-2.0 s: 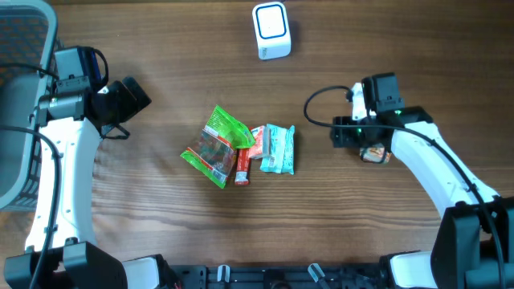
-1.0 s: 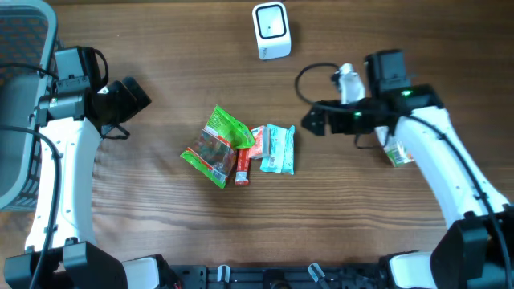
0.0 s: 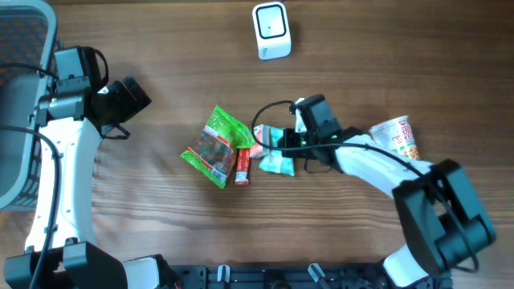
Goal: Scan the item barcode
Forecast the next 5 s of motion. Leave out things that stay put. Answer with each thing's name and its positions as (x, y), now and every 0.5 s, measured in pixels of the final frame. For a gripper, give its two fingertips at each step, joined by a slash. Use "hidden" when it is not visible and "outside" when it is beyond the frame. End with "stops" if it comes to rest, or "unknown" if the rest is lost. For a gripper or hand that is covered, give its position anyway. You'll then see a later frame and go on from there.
teal wipes packet: (278, 151) (306, 145) (308, 148) (321, 160) (329, 140) (339, 60) (305, 16) (294, 12) (329, 87) (355, 135) (366, 139)
robot's right gripper: (283, 145)/(284, 145) (307, 137)/(308, 136) (308, 139)/(309, 139) (325, 152)/(327, 152) (330, 135)/(332, 135) (358, 53)/(361, 53) outside outside (341, 89)/(344, 88) (334, 122)/(357, 118) (345, 149)/(353, 147)

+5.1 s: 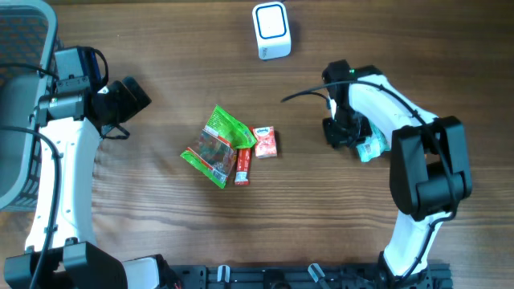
small red tissue pack: (265, 141) (264, 143) (264, 144) (263, 145) (278, 138) (305, 114) (320, 100) hidden hidden hidden hidden
robot's right gripper: (336, 148)/(347, 146) (263, 143)/(278, 141) (268, 139)/(278, 139) (265, 144)/(273, 143) (302, 129)/(303, 129) (300, 119)/(300, 119) (330, 99)/(330, 99) (330, 99)/(330, 99) (349, 111)/(350, 111) (333, 18)/(334, 17) (291, 13)/(292, 13)

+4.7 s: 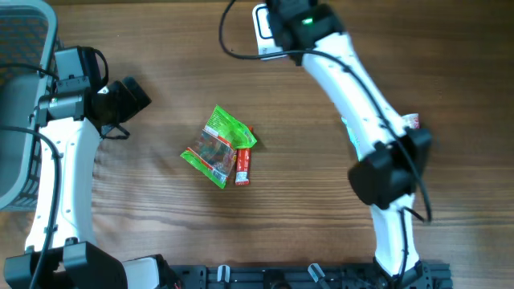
small red tissue pack: hidden hidden (339, 140) (340, 142) (341, 147) (343, 152) stops
green snack bag: (218, 146) (218, 146) (218, 146) (218, 146) (218, 146) (218, 146) (219, 145) (222, 143) (247, 129) (274, 132) (294, 139)
robot's right gripper: (297, 15)/(298, 15) (293, 23)/(293, 22) (352, 84)/(353, 84) (338, 141)/(367, 137) (215, 145)/(240, 138) (205, 138)/(231, 110) (212, 148)/(231, 126) (217, 149)/(217, 149) (251, 114)/(251, 113) (298, 118)/(299, 118) (309, 123)/(310, 123)

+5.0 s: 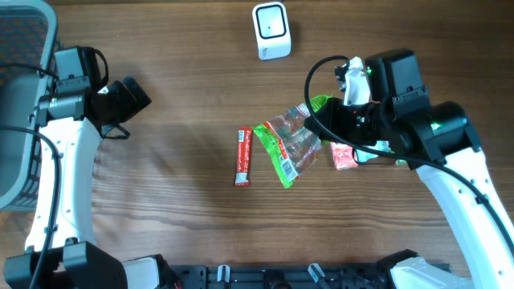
green snack bag: (294, 139) (297, 142) (298, 143) (298, 142) (299, 143) (294, 107) (288, 58) (282, 10) (301, 55) (322, 107) (340, 152)
robot's right gripper: (306, 123)/(307, 123) (308, 130)/(308, 130) (308, 126)/(308, 126) (308, 127)/(309, 127) (308, 127)/(309, 127) (308, 122)/(309, 122) outside outside outside (332, 91)/(332, 91) (335, 136)/(362, 134)

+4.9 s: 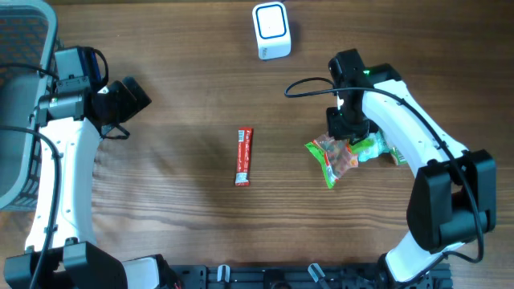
red stick sachet: (243, 157) (243, 157) (243, 157) (243, 157) (243, 157) hidden (251, 147) hidden (231, 144) stops
robot's right gripper: (339, 136)/(352, 135) (313, 105)/(348, 105) (239, 147)/(269, 145) (253, 164)/(277, 161) (241, 163)/(260, 161) (254, 154)/(272, 154) (248, 156)/(266, 154) (250, 149)/(258, 148) (227, 154)/(239, 146) (239, 145)/(250, 141) (238, 158)/(247, 154)

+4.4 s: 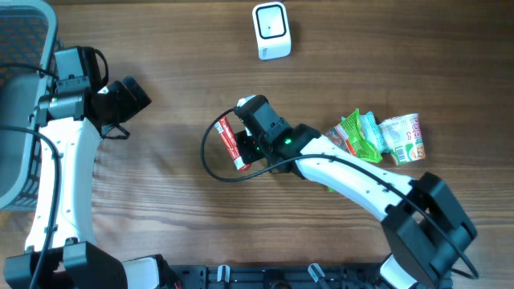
red stick sachet: (231, 143) (231, 145) (230, 147) (230, 149) (233, 149) (255, 140) (282, 145) hidden hidden hidden (282, 37)
robot's right gripper: (238, 143)/(251, 137) (239, 157)/(248, 153) (237, 161)/(241, 160) (237, 165)/(240, 164) (240, 165)/(241, 165) (267, 158)/(268, 158) (304, 192)/(305, 192) (300, 150)/(301, 150) (307, 43)/(308, 42) (296, 28)/(296, 27) (291, 46)/(291, 45)

